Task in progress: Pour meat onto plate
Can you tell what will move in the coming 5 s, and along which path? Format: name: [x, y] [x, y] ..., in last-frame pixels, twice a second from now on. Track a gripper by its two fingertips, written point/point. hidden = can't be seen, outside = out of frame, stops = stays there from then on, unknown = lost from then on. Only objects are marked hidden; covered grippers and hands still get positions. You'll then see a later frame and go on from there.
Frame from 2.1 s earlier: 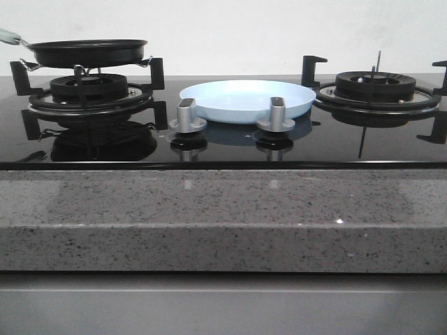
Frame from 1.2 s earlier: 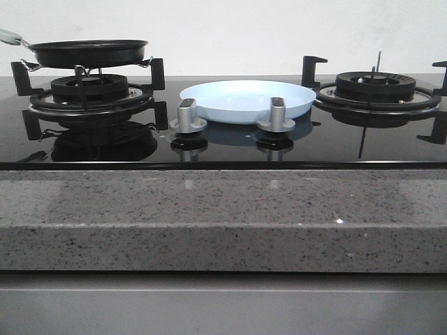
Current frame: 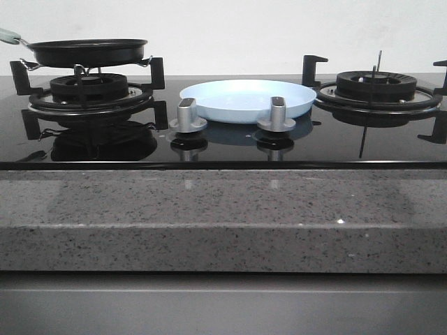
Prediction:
light blue plate: [247, 101] [247, 101] [247, 101] [247, 101] [247, 101] [247, 101] [247, 101] [246, 101] [249, 76] [250, 30] [222, 24]
robot's right gripper: outside outside outside outside [347, 13]/[393, 16] [296, 60]/[326, 61] [288, 91]/[310, 90] [291, 93]/[305, 93] [296, 79]/[298, 79] outside [296, 8]/[298, 8]

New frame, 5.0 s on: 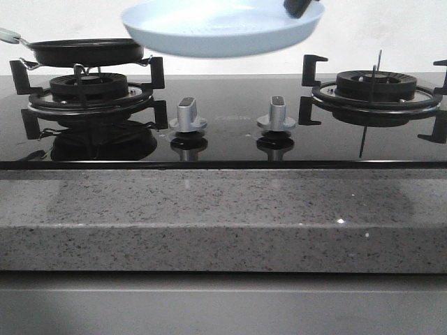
light blue plate: [222, 24] [235, 70] [235, 73] stops
black frying pan: [85, 53] [85, 53] [85, 53] [85, 53] [85, 53] [85, 53] [85, 52] [84, 31] [106, 1] [167, 1] [192, 2]
robot's right gripper: [296, 7]/[298, 8] [309, 49]/[311, 50] stops

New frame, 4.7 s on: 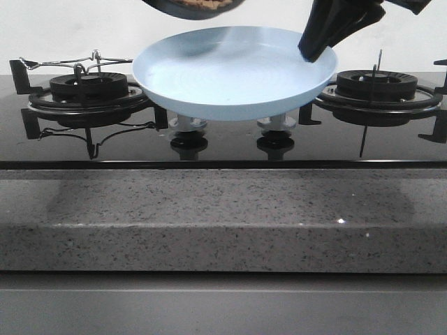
black frying pan: [190, 1] [193, 2] [201, 3] hidden hidden hidden [83, 38] [81, 50] stops
brown meat pieces: [204, 2] [211, 40] [217, 82] [218, 84] stops

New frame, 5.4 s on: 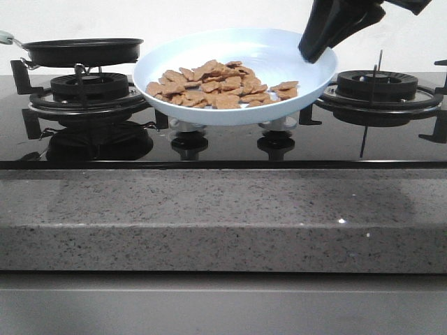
light blue plate: [235, 77] [235, 77] [234, 86] [234, 95] [234, 102] stops
brown meat pieces: [218, 86] [218, 87] [217, 93] [217, 99] [216, 104] stops
robot's right gripper: [309, 50]/[311, 50] [309, 50]/[311, 50] [294, 45]/[296, 46] [298, 66]/[299, 67] [289, 72]/[304, 79] [296, 13]/[296, 13] outside outside outside stops

